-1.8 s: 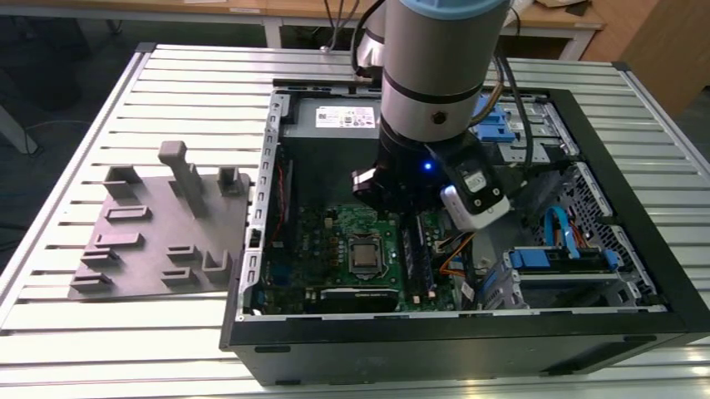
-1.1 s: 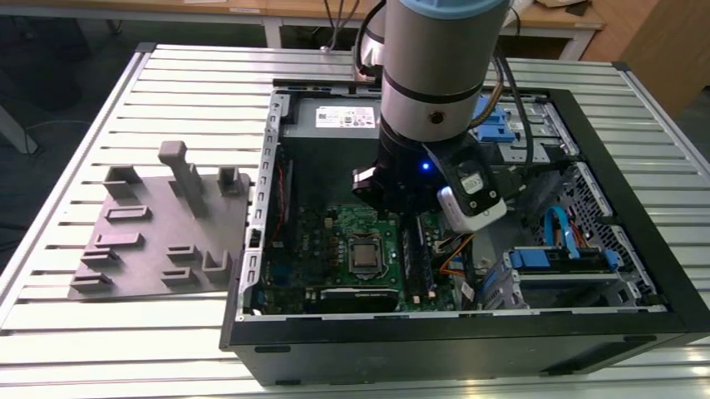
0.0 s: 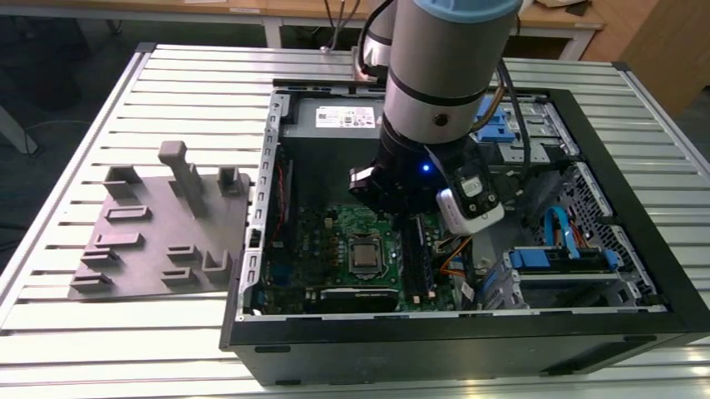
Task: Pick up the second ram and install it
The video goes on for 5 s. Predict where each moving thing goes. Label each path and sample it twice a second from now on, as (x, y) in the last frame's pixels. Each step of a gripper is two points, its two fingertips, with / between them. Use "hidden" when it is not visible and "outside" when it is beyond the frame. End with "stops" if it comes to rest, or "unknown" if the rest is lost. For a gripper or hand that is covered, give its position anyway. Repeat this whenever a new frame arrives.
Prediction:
RAM stick: (401, 226) (404, 227) (404, 227) (404, 229) (404, 231) (404, 234) (404, 236) (405, 237) stops
gripper: (401, 225)/(397, 225) (404, 226)/(401, 225) (405, 226)/(401, 226) (405, 226)/(401, 226) (404, 229)/(401, 228) (404, 232)/(401, 231) (404, 233)/(401, 233) (406, 233)/(403, 232) (408, 234)/(405, 234) stops

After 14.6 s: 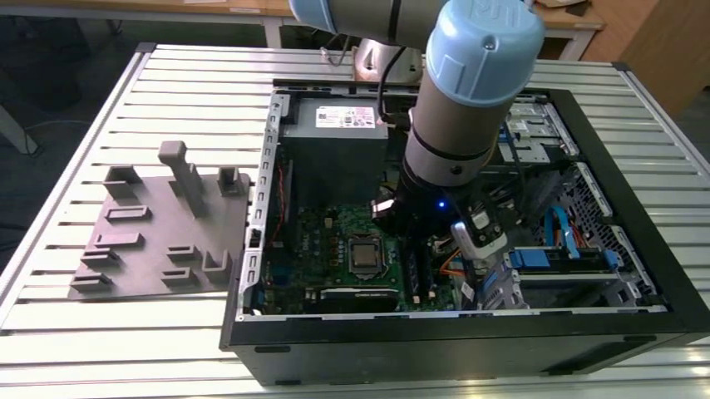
gripper: (414, 245)/(410, 245) (417, 243)/(409, 243) (420, 234)/(411, 234) (418, 223)/(418, 223) (418, 223)/(418, 223) (418, 223)/(418, 223) (418, 223)/(418, 223) (416, 224)/(416, 224) (414, 220)/(413, 220) stops

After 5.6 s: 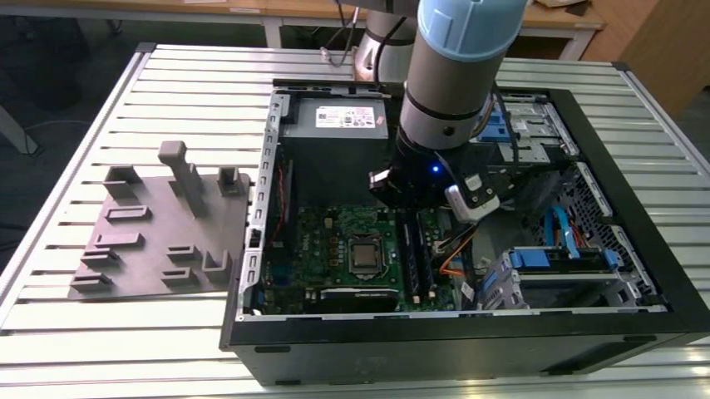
gripper: (408, 219)/(408, 219) (408, 220)/(408, 220) (409, 216)/(409, 216) (410, 220)/(410, 220) (411, 230)/(411, 230) (413, 241)/(413, 241) (415, 253)/(414, 253) (415, 260)/(414, 260) (415, 261)/(414, 261) (415, 259)/(415, 259) (417, 248)/(416, 248)

